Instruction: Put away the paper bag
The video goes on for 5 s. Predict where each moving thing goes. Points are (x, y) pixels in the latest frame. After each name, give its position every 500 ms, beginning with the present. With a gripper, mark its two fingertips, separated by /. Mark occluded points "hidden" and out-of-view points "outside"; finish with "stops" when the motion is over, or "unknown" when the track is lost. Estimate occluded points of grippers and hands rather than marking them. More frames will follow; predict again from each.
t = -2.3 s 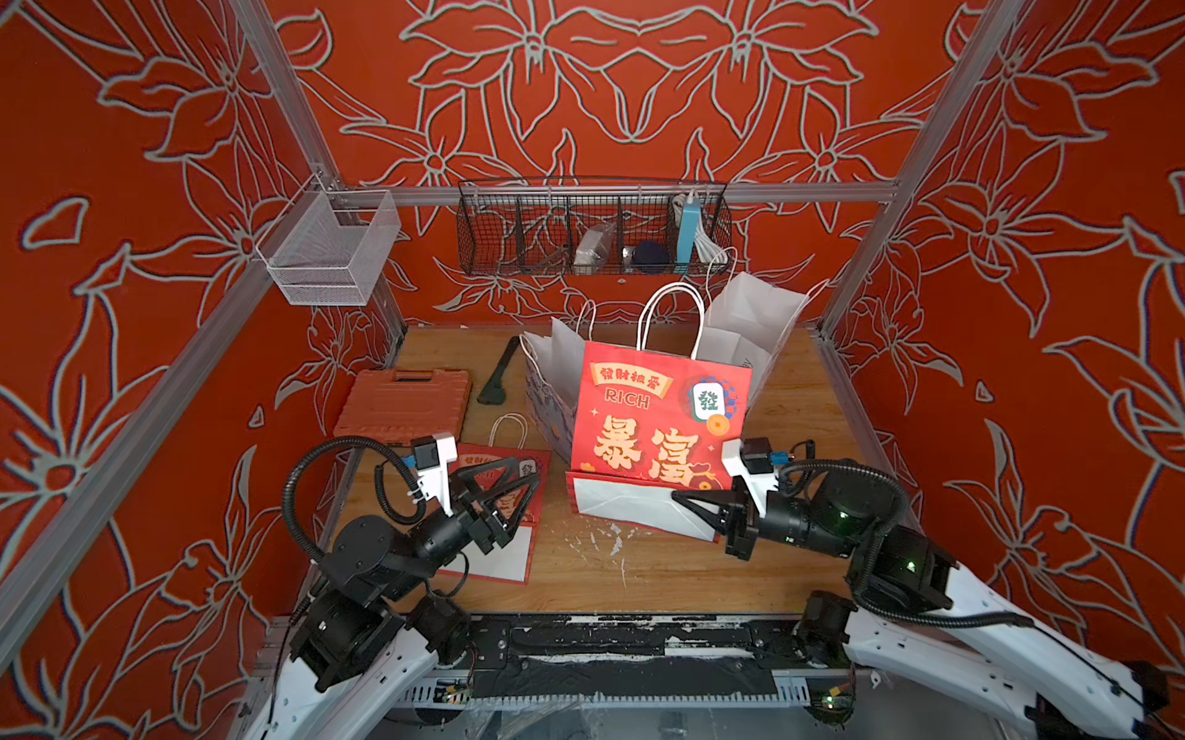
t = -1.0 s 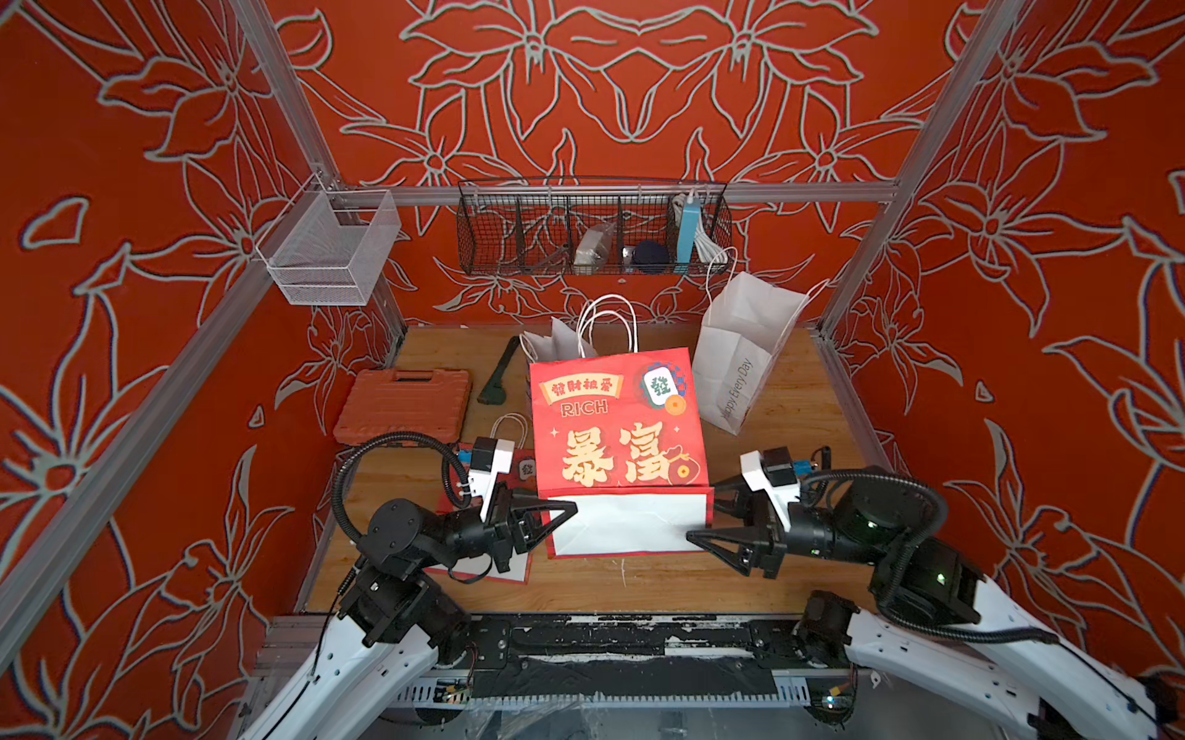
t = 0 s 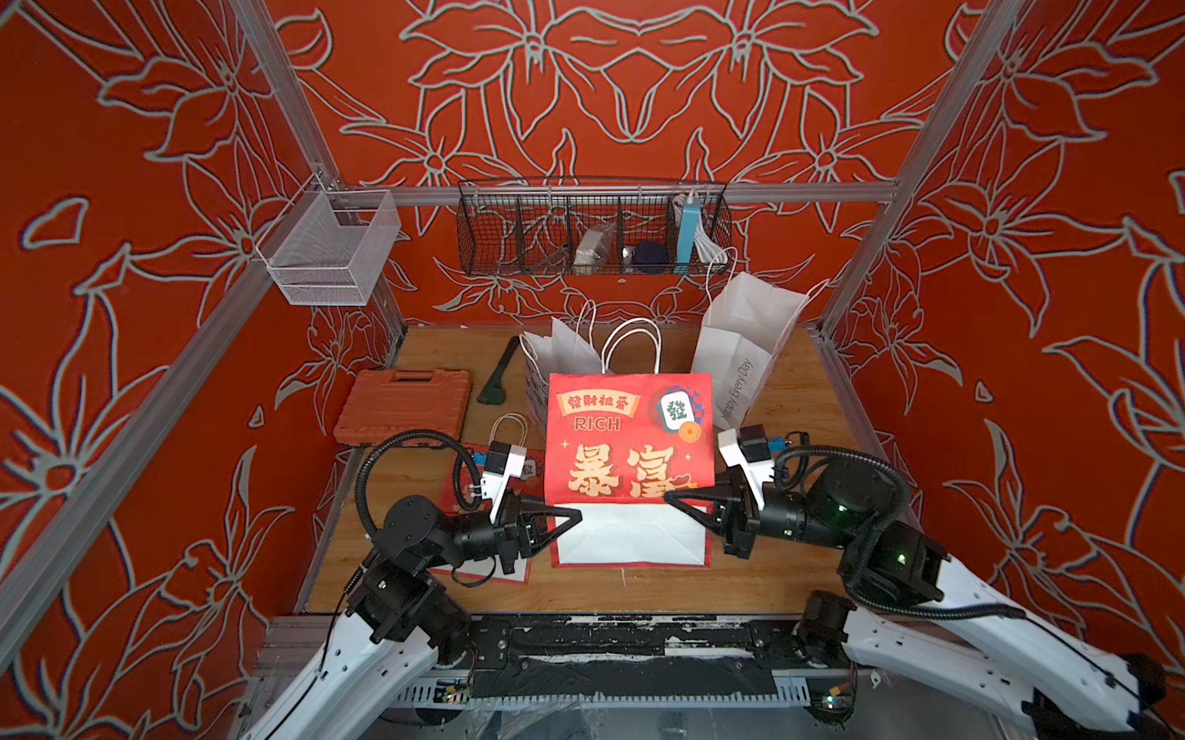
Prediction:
red paper bag with gold characters: (629, 468) (633, 481) (636, 494) (637, 499) (631, 491) (614, 456) (617, 450) (621, 459) (619, 478) (611, 482) (603, 486)
robot's left gripper: (581, 514)/(581, 515) (582, 519)/(582, 520) (583, 527)/(583, 528) (582, 532)/(582, 533) (578, 532)/(579, 532) (568, 511)/(568, 513) (571, 509)/(571, 510) (570, 492)/(570, 494) (566, 478)/(566, 480) (556, 448)/(561, 462) (540, 421)/(558, 448)
robot's right gripper: (666, 492)/(666, 492) (673, 481)/(673, 479) (678, 471)/(680, 461) (683, 459)/(685, 448) (687, 477)/(694, 440) (681, 528)/(689, 481) (657, 486)/(657, 485) (666, 493)/(666, 493) (668, 508)/(668, 507) (670, 522)/(670, 521) (668, 528)/(668, 527)

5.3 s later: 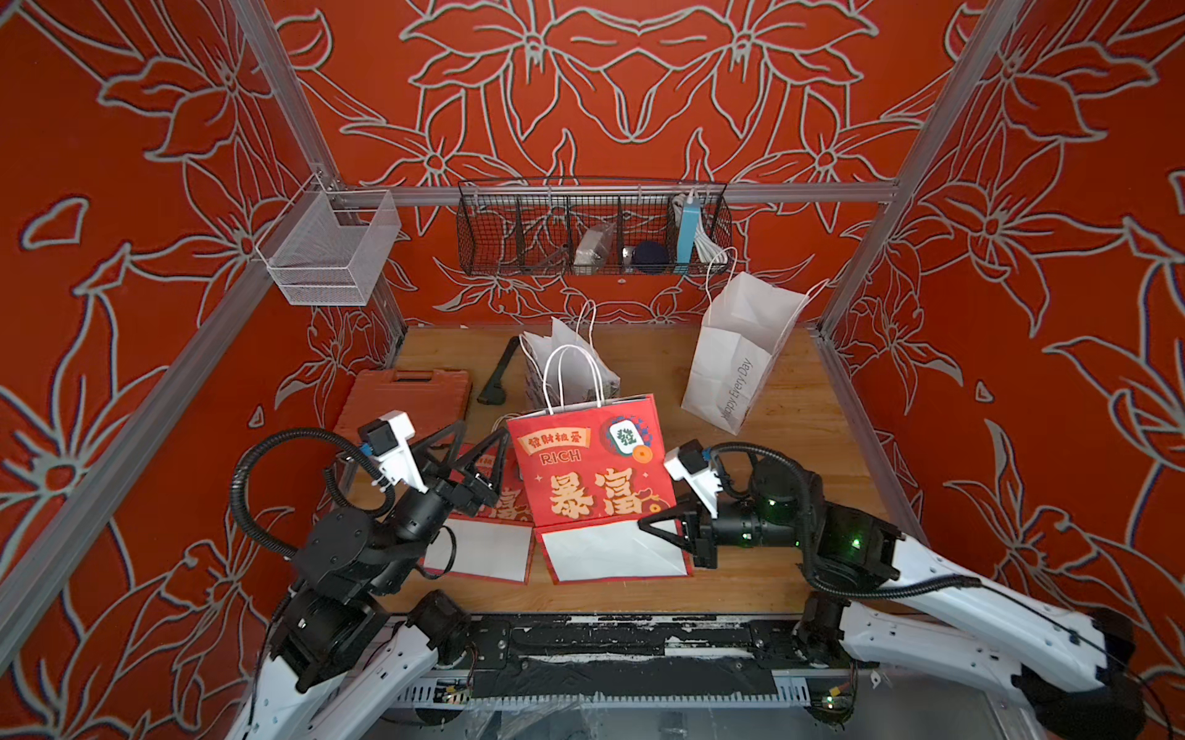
red paper bag with gold characters: (598, 488) (548, 493) (497, 497) (488, 502) stops
pastel floral paper bag: (572, 396) (572, 396) (572, 396) (572, 396) (572, 396) (572, 396) (572, 396) (572, 396) (572, 396) (574, 396) (596, 396)
robot's left gripper: (465, 421)/(505, 428) (379, 427)/(434, 421) (407, 433)/(462, 433) (389, 447)/(443, 440) (406, 452)/(457, 442) (435, 453)/(484, 442) (487, 452)/(531, 442) (491, 456)/(534, 447) (489, 470)/(529, 458) (487, 461)/(530, 451) (485, 460)/(529, 451)
robot's right gripper: (640, 525)/(640, 524) (540, 504)/(541, 503) (489, 508)/(489, 508) (493, 523)/(494, 523) (502, 522)/(531, 518) (555, 524)/(588, 507) (668, 470)/(701, 454) (637, 388)/(672, 369) (589, 376)/(617, 356) (587, 356)/(602, 348) (622, 353)/(622, 353)

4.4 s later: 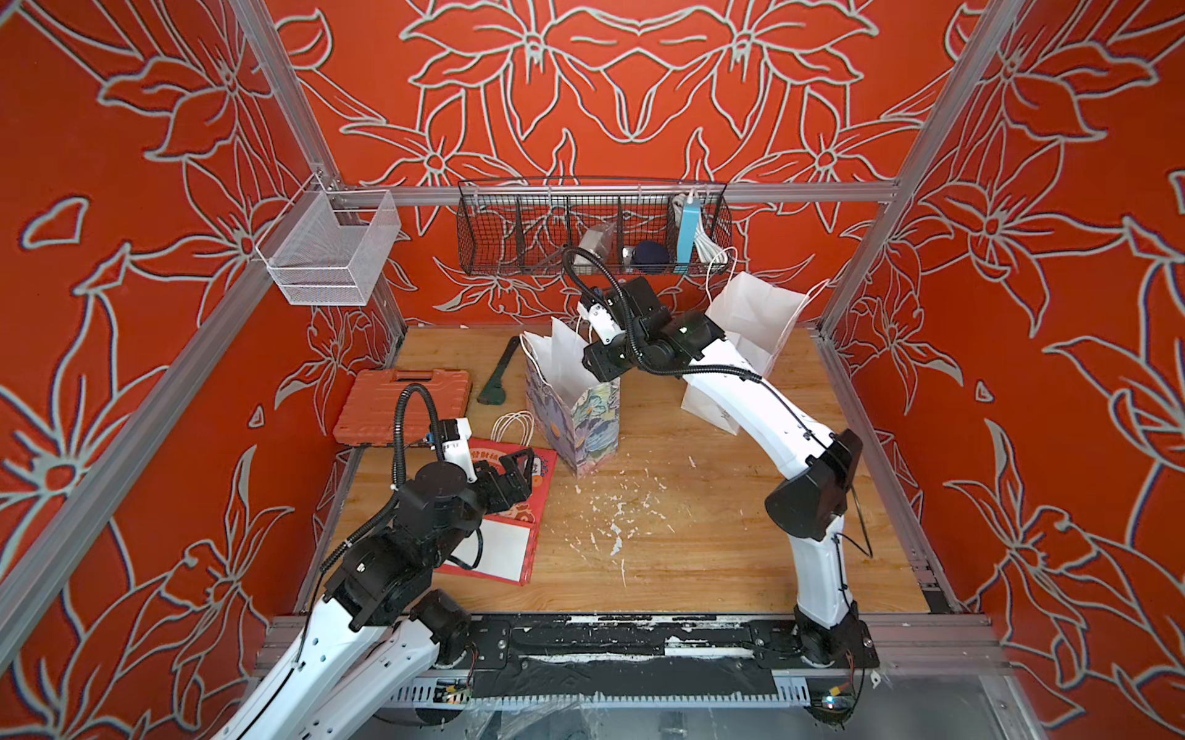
pastel floral paper bag: (572, 396) (583, 394) (648, 403) (664, 409) (669, 414) (670, 416) (668, 420) (659, 441) (652, 460) (651, 475) (650, 491)
robot's left gripper: (488, 462)/(531, 451) (484, 460)/(529, 451) (518, 461)/(558, 458) (569, 441)/(602, 439) (602, 415)/(648, 420) (621, 396)/(657, 404) (637, 385)/(654, 388) (649, 388)/(651, 388) (633, 416)/(633, 417) (633, 436)/(634, 438) (621, 413)/(631, 446)
robot's right gripper: (586, 361)/(606, 350) (609, 352)/(610, 352) (681, 368)/(681, 368) (689, 392)/(701, 393) (723, 407)/(755, 408) (771, 434)/(805, 437) (786, 447)/(820, 450) (785, 457)/(819, 455) (734, 491)/(761, 475) (699, 500)/(728, 473) (680, 507)/(702, 476)

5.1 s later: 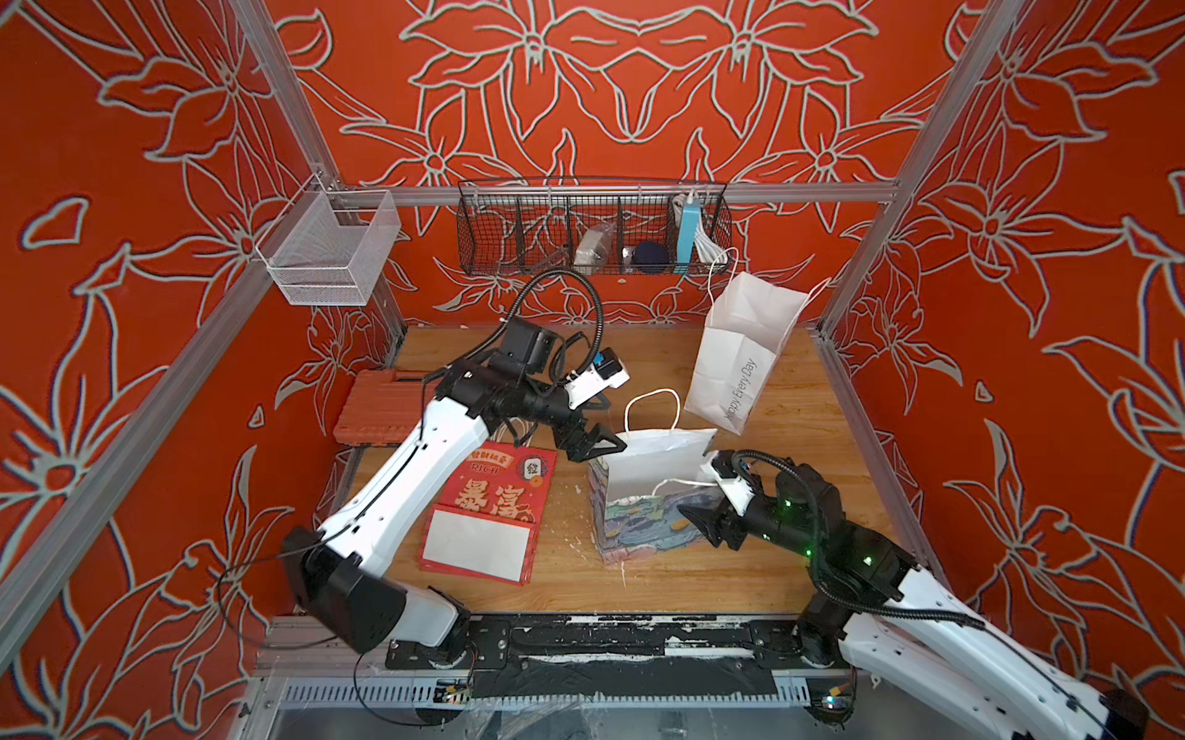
pastel floral paper bag: (650, 494) (644, 494) (639, 494) (631, 487) (629, 487) (637, 479) (631, 473) (641, 470) stops
robot's left gripper: (609, 406)/(623, 446) (561, 462)/(577, 514) (582, 494)/(594, 529) (587, 466)/(599, 487) (578, 471)/(590, 493) (578, 476)/(589, 494) (578, 477)/(588, 493) (581, 480)/(589, 491) (592, 475)/(592, 475) (587, 481)/(588, 482) (584, 467)/(592, 485)
robot's right gripper: (680, 507)/(701, 477) (682, 509)/(696, 485) (676, 507)/(688, 485) (658, 500)/(669, 475) (675, 507)/(691, 486) (666, 542)/(684, 521) (653, 527)/(670, 497) (671, 507)/(693, 467) (687, 475)/(715, 437) (702, 469)/(726, 430) (693, 475)/(705, 439)

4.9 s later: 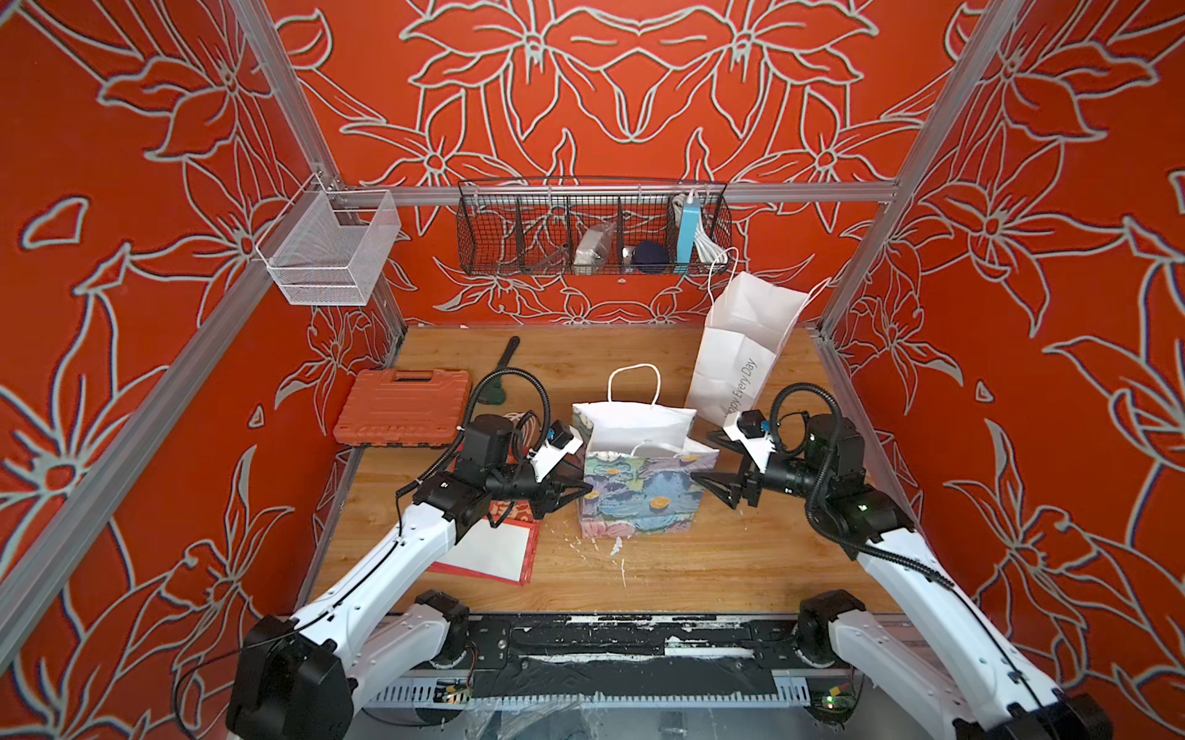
pastel floral paper bag: (641, 468) (641, 470) (642, 473) (639, 477) (639, 479) (644, 472) (644, 467) (643, 461) (643, 460) (643, 478) (648, 496)
robot's left gripper: (585, 475)/(590, 489) (589, 454)/(591, 460) (591, 469)/(592, 471) (588, 458)/(589, 459) (583, 451)/(587, 456) (559, 461)/(575, 495) (563, 500)/(573, 531) (557, 486)/(570, 517) (568, 488)/(577, 513) (581, 493)/(584, 511) (567, 445)/(584, 494)
robot's right gripper: (693, 474)/(707, 438) (693, 479)/(704, 438) (697, 470)/(714, 422) (680, 466)/(683, 440) (675, 451)/(675, 450) (699, 450)/(699, 450) (715, 440)/(715, 439) (714, 448)/(714, 448) (711, 449)/(711, 448) (705, 451)/(705, 451) (703, 473)/(703, 473)

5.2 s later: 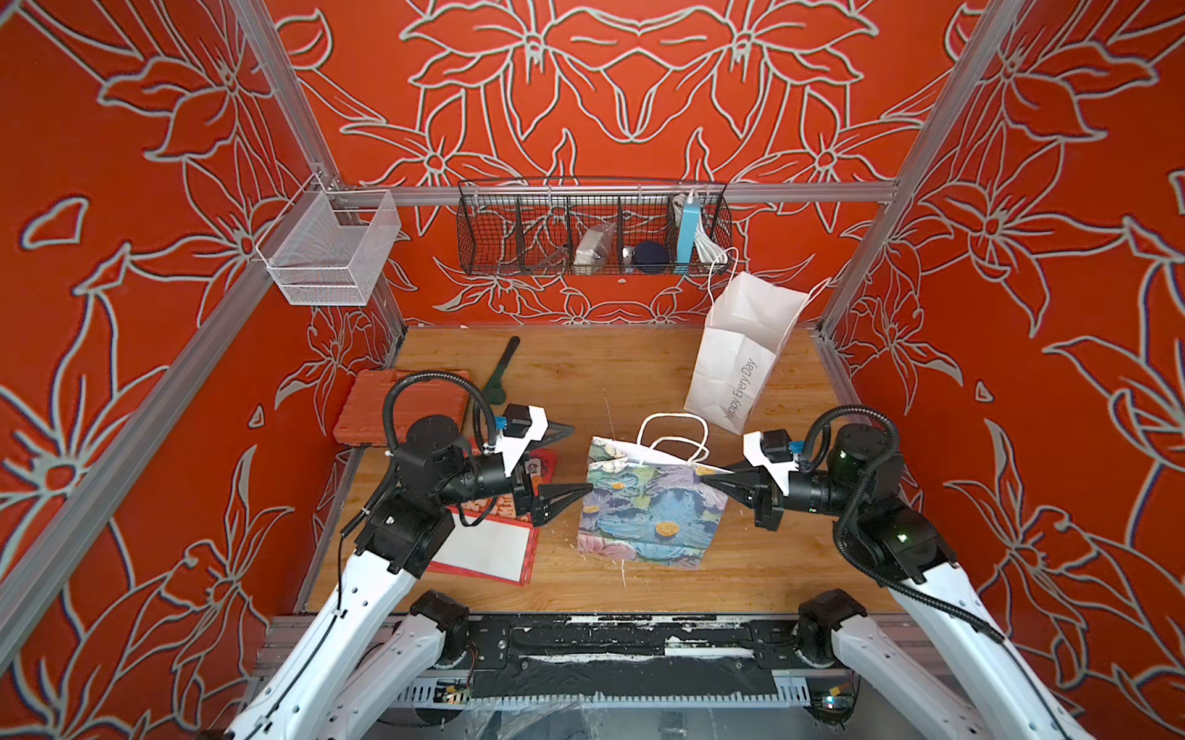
pastel floral paper bag: (652, 503) (644, 508) (642, 516) (647, 505) (647, 496) (644, 507) (643, 506) (642, 502) (641, 495) (639, 484) (637, 483)
robot's left gripper: (575, 432)/(591, 486) (597, 456)/(599, 482) (599, 464)/(599, 465) (599, 457)/(599, 458) (592, 460)/(597, 486) (591, 476)/(593, 495) (591, 500)/(591, 501) (590, 508)/(590, 517) (590, 499)/(590, 525) (595, 490)/(595, 491) (594, 492)/(594, 493)
robot's right gripper: (701, 477)/(701, 477) (689, 480)/(689, 480) (694, 496)/(694, 466) (691, 480)/(691, 467) (693, 464)/(693, 464) (689, 460)/(689, 460) (691, 453)/(691, 453) (694, 445)/(694, 445) (692, 446)/(692, 445) (686, 460)/(688, 437) (690, 437)/(690, 436)

